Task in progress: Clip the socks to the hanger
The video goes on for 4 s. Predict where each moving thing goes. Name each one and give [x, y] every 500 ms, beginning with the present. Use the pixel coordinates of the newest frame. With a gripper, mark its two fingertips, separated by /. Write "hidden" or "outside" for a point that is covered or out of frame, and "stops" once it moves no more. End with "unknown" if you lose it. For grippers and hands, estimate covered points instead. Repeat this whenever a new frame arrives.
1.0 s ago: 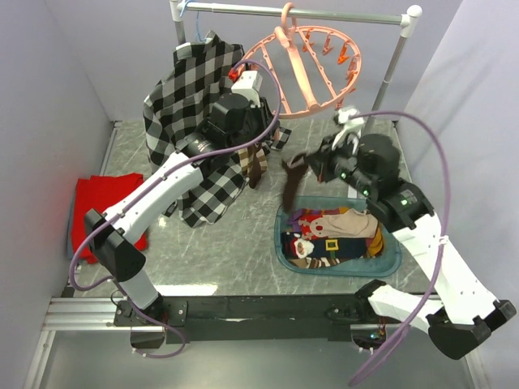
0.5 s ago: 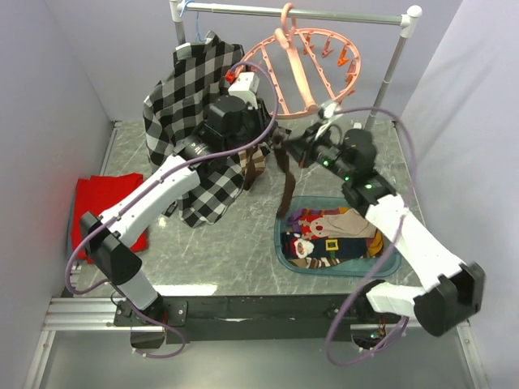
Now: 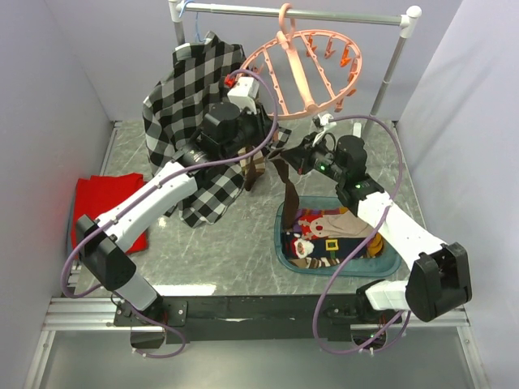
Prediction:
brown sock with striped cuff: [287, 185] [288, 179] [289, 174] [289, 172] [288, 170] [287, 167] [285, 161] [283, 156] [279, 162]
robot's left gripper: [272, 124]/[277, 125] [273, 123]/[279, 125] [273, 124]/[278, 125] [273, 122]/[278, 124] [264, 119]/[285, 125] [251, 120]/[278, 125] [190, 139]/[222, 139] [122, 192]/[153, 185] [116, 209]/[145, 198]
robot's right gripper: [282, 152]/[282, 152] [282, 140]/[282, 140] [284, 136]/[284, 136] [283, 130]/[283, 130] [283, 129]/[283, 129] [290, 141]/[305, 134] [359, 161]/[393, 162] [389, 193]/[421, 201] [380, 195]/[412, 202]

